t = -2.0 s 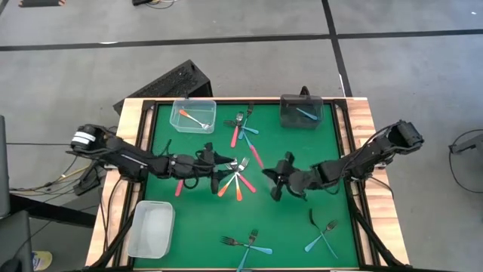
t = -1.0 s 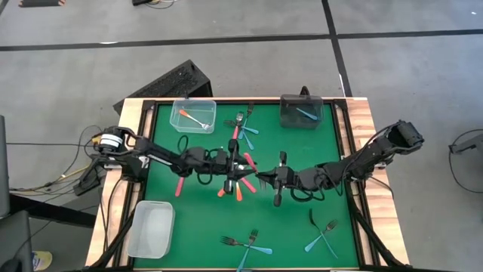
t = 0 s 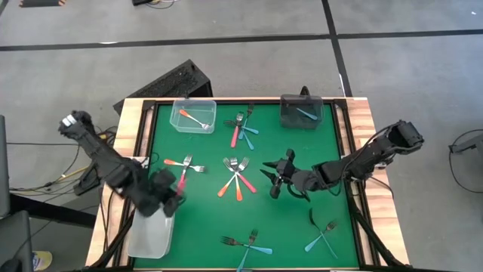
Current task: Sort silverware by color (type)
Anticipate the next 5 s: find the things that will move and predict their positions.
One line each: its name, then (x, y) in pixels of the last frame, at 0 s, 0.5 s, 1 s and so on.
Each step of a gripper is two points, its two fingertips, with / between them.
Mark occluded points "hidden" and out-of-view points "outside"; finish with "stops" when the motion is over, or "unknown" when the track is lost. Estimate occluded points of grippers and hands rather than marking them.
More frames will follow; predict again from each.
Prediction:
pink-handled fork: (175, 199) (154, 221) (161, 229) stops
blue-handled black fork: (322, 233) (322, 233) (322, 233) (322, 233) (322, 233) (322, 233) (322, 233) (322, 233) (321, 232) (297, 173) (298, 147)
robot's left gripper: (181, 197)/(182, 198) (159, 216)/(160, 217) (158, 213)/(163, 217) (177, 176)/(182, 182) (200, 170)/(202, 178) (215, 165)/(217, 173) (216, 168)/(217, 175) (215, 166)/(217, 174) (215, 166)/(217, 173) (216, 161)/(218, 169) (215, 157)/(217, 164)
robot's right gripper: (260, 170)/(263, 163) (260, 171)/(263, 165) (261, 174)/(264, 166) (271, 176)/(274, 168) (279, 183)/(282, 178) (303, 181)/(306, 177) (315, 221)/(318, 217) (313, 232)/(319, 226) (314, 223)/(315, 222) (293, 161)/(293, 160) (288, 114)/(288, 114)

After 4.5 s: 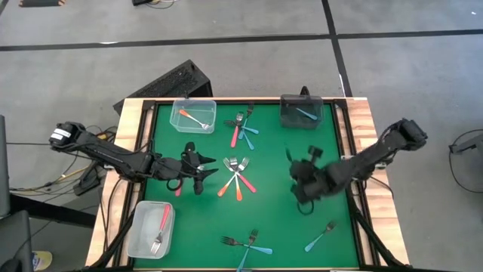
blue-handled black fork: (297, 173) (298, 147) (299, 120) stops
robot's left gripper: (216, 161)/(218, 169) (215, 157)/(217, 164) (214, 156)/(216, 163) (213, 151)/(216, 158) (219, 153)/(223, 160) (230, 149)/(233, 157) (228, 144)/(232, 151) (225, 152)/(228, 159) (223, 148)/(226, 154) (231, 145)/(234, 151) (234, 169)/(236, 175)
robot's right gripper: (293, 161)/(293, 160) (288, 114)/(288, 114) (291, 108)/(291, 106) (295, 101)/(298, 96) (277, 142)/(279, 138) (267, 187)/(267, 183) (270, 190)/(271, 186) (251, 184)/(252, 180) (249, 181)/(250, 177) (251, 170)/(253, 167) (252, 164)/(254, 161)

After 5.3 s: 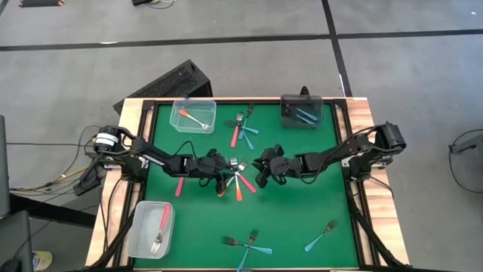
orange-handled fork: (233, 177) (233, 177) (233, 178) (229, 178) (213, 152) (186, 121) (190, 121) (193, 121) stops
robot's left gripper: (233, 169)/(235, 175) (231, 173)/(232, 180) (232, 175)/(234, 181) (231, 178)/(231, 179) (214, 149)/(214, 149) (187, 121)/(187, 121) (190, 114)/(190, 115) (191, 107)/(191, 113) (194, 112)/(199, 119) (214, 144)/(217, 152) (214, 162)/(217, 170)
robot's right gripper: (251, 165)/(254, 161) (251, 168)/(254, 165) (249, 168)/(251, 165) (252, 169)/(254, 165) (249, 171)/(251, 167) (250, 176)/(252, 172) (249, 176)/(252, 172) (251, 183)/(253, 178) (255, 181)/(257, 176) (270, 167)/(273, 162) (260, 183)/(262, 178)

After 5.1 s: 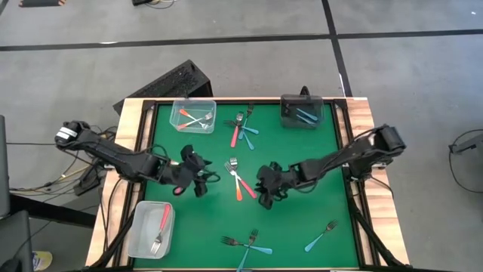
pink-handled fork: (241, 180) (241, 180) (241, 180) (244, 180) (255, 175) (260, 174) (254, 178) (248, 178) (233, 184) (188, 202) (157, 219)
orange-handled fork: (236, 179) (236, 179) (235, 179) (235, 179) (239, 180) (246, 186) (242, 194) (242, 199) stops
robot's left gripper: (212, 163)/(215, 171) (201, 163)/(205, 170) (200, 159)/(205, 166) (200, 159)/(205, 166) (202, 160)/(207, 168) (227, 173)/(229, 182) (235, 172)/(236, 181) (235, 169)/(236, 176) (231, 174)/(231, 174) (178, 205)/(178, 205) (145, 209)/(145, 209)
robot's right gripper: (254, 190)/(256, 185) (243, 188)/(245, 184) (244, 187)/(247, 182) (245, 184)/(247, 177) (263, 176)/(264, 174) (260, 176)/(261, 174) (246, 177)/(248, 174) (243, 182)/(244, 179) (242, 182)/(243, 180) (242, 180)/(243, 176) (240, 176)/(242, 172)

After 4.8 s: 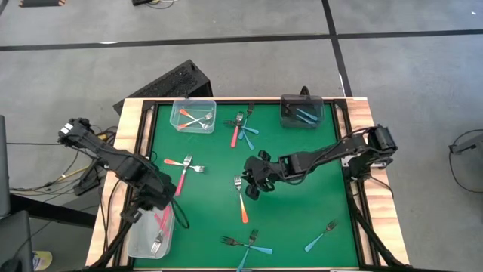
blue-handled black fork: (321, 236) (321, 236) (321, 236) (321, 236) (321, 236) (321, 236) (321, 236) (321, 236) (318, 233) (311, 226) (304, 213)
pink-handled fork: (156, 216) (157, 221) (159, 227) (157, 231) stops
robot's left gripper: (151, 209)/(151, 209) (148, 205)/(148, 205) (154, 209)/(154, 209) (161, 208)/(157, 212) (191, 192)/(189, 200) (218, 178)/(218, 187) (220, 171)/(221, 179) (221, 166)/(222, 174) stops
robot's right gripper: (241, 178)/(243, 174) (241, 176)/(242, 172) (242, 176)/(244, 172) (245, 179)/(246, 175) (259, 170)/(261, 166) (296, 198)/(298, 194) (313, 228)/(314, 223) (327, 244)/(325, 239) (325, 236)/(323, 231) (322, 231)/(321, 228) (302, 214)/(302, 213)

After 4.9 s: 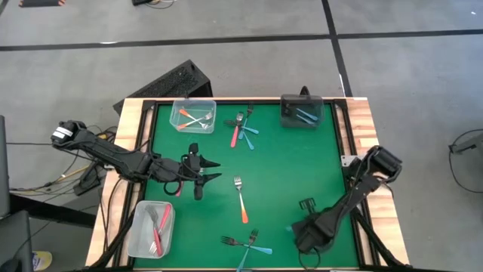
blue-handled black fork: (305, 221) (302, 180) (299, 140) (298, 108) (301, 110) stops
orange-handled fork: (241, 199) (241, 199) (241, 199) (241, 199) (241, 199) (241, 199) (241, 199) (235, 199) (229, 200) (229, 201) (229, 191)
robot's left gripper: (220, 165)/(221, 173) (219, 162)/(221, 170) (215, 162)/(217, 169) (213, 161)/(215, 168) (211, 159)/(214, 166) (210, 163)/(212, 169) stops
robot's right gripper: (310, 221)/(310, 221) (284, 162)/(284, 161) (295, 114)/(295, 114) (301, 107)/(302, 104) (279, 122)/(283, 118) (258, 159)/(260, 154) (244, 181)/(246, 176) (238, 188)/(241, 181) (237, 193)/(241, 185) (235, 193)/(234, 183) (239, 188)/(238, 181)

